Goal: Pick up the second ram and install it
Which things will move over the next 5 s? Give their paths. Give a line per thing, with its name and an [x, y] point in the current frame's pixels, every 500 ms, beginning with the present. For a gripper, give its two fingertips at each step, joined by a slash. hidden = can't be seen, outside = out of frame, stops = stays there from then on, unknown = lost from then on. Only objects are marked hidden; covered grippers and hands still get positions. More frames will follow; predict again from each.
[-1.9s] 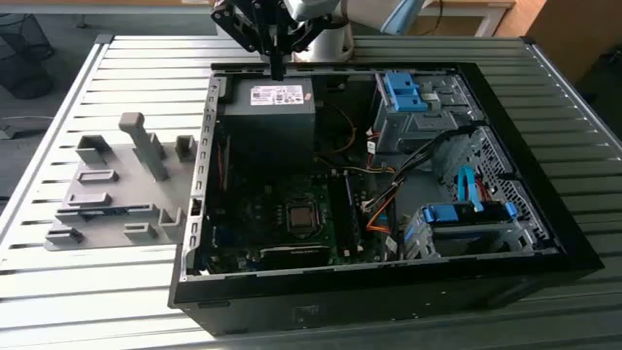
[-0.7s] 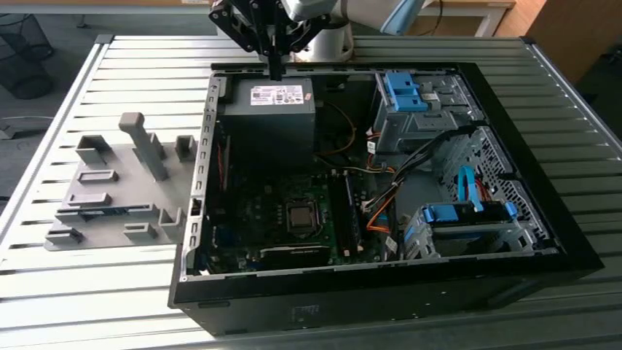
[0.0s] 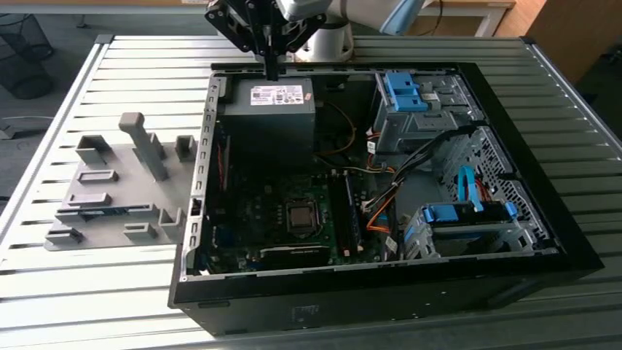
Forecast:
gripper: [274, 78]/[273, 78] [272, 78]/[272, 78] [272, 78]/[272, 78] [270, 78]/[270, 78] [268, 78]/[268, 78] [266, 78]/[266, 78] [265, 78]/[264, 78] [263, 78]/[263, 78] stops

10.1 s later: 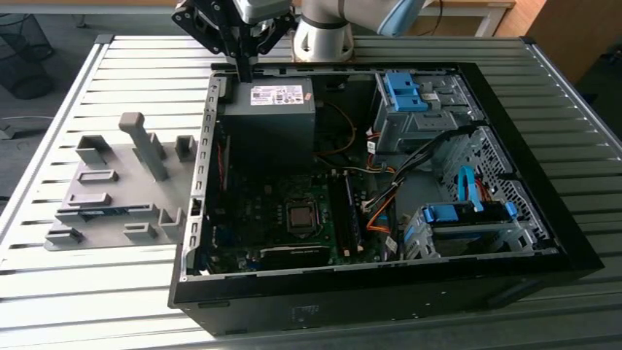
gripper: [248, 79]/[247, 79] [247, 79]/[246, 79] [242, 80]/[242, 80] [241, 80]/[241, 80] [240, 80]/[240, 80] [239, 80]/[239, 80] stops

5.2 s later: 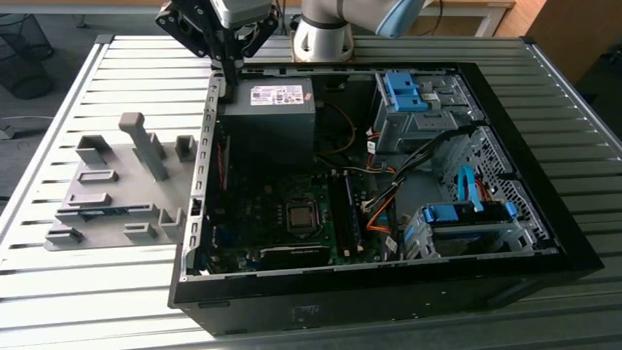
gripper: [235, 82]/[234, 82] [234, 82]/[234, 82] [234, 82]/[233, 82] [233, 82]/[233, 82] [228, 84]/[228, 84] [227, 85]/[227, 85] [227, 85]/[226, 85] [224, 85]/[224, 85] stops

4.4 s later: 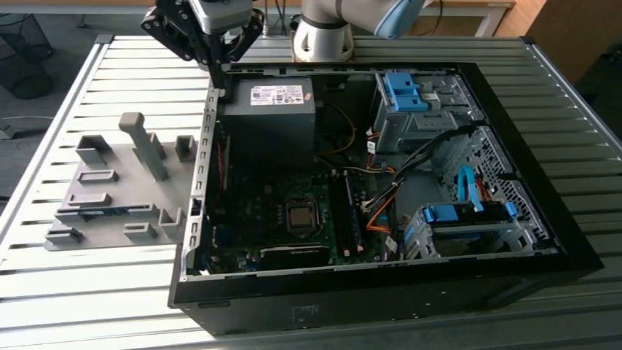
gripper: [222, 85]/[222, 85] [222, 85]/[221, 85] [221, 85]/[220, 85] [220, 86]/[220, 86] [220, 87]/[219, 87] [220, 87]/[219, 87] [218, 87]/[218, 87] [211, 87]/[211, 87] [205, 87]/[205, 87] [201, 87]/[201, 87] [199, 87]/[198, 87]

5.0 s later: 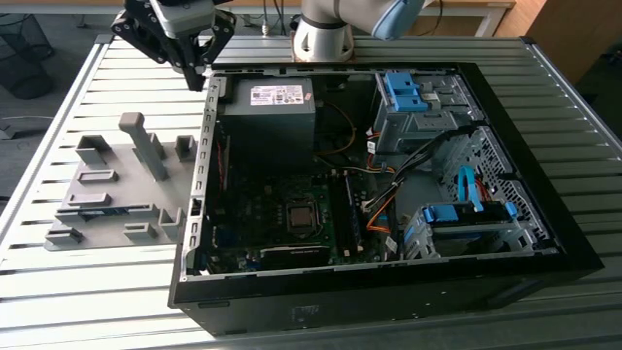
gripper: [199, 87]/[198, 87] [196, 87]/[196, 87] [194, 87]/[194, 87] [192, 87]/[192, 87] [189, 87]/[188, 87] [181, 90]/[180, 90] [167, 95]/[167, 95] [149, 96]/[148, 96] [135, 97]/[134, 97] [123, 98]/[122, 98] [109, 100]/[109, 100]

